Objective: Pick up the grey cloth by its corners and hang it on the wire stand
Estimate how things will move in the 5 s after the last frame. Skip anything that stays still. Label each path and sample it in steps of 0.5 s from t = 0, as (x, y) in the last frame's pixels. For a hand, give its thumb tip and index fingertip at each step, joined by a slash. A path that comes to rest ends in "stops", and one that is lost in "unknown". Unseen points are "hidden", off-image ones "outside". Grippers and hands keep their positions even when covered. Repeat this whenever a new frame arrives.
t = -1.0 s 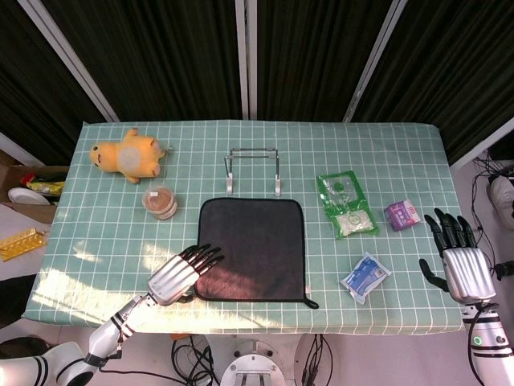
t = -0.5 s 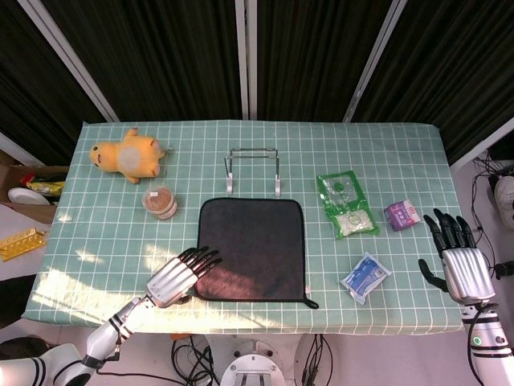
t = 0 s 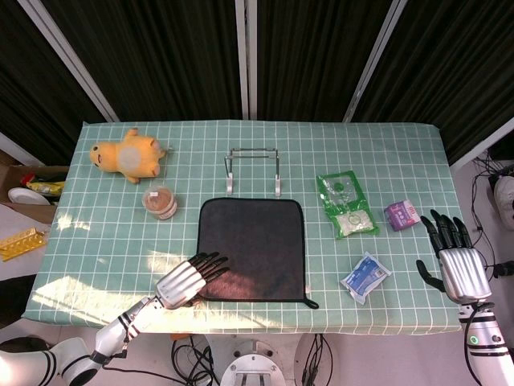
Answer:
grey cloth with blue underside: (251, 250) (252, 250) (252, 249) (253, 248) (255, 244) (257, 241) (258, 239) (258, 238) (258, 237) (258, 236) (258, 232)
left robot hand: (202, 299)/(230, 269) (209, 295)/(228, 275) (215, 288)/(222, 278) (223, 277)/(227, 269) (229, 262)/(233, 253) (233, 247)/(237, 238) (234, 239)/(239, 231) (234, 236)/(239, 227) stops
right robot hand: (418, 261)/(422, 216) (419, 262)/(421, 218) (415, 265)/(417, 221) (368, 294)/(359, 249) (330, 302)/(316, 260) (314, 301)/(305, 259) (301, 301)/(295, 260) (298, 300)/(295, 255) (296, 300)/(298, 250) (300, 292)/(305, 246) (302, 277)/(303, 265)

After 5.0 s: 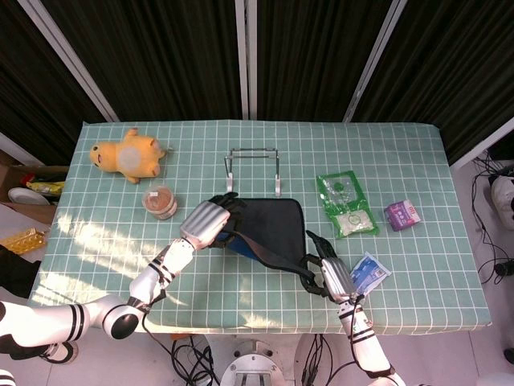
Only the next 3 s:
grey cloth with blue underside: (258, 232) (257, 225) (255, 218) (254, 179) (252, 168) (251, 175) (251, 175)
left robot hand: (233, 236)/(237, 227) (224, 235)/(229, 225) (219, 217)/(225, 208) (220, 153)/(225, 143) (217, 132)/(218, 114) (217, 146)/(209, 93) (184, 191)/(176, 136)
right robot hand: (302, 277)/(303, 265) (308, 246)/(309, 235) (303, 214)/(301, 201) (294, 163)/(291, 151) (280, 135)/(282, 115) (278, 152)/(282, 101) (321, 191)/(322, 137)

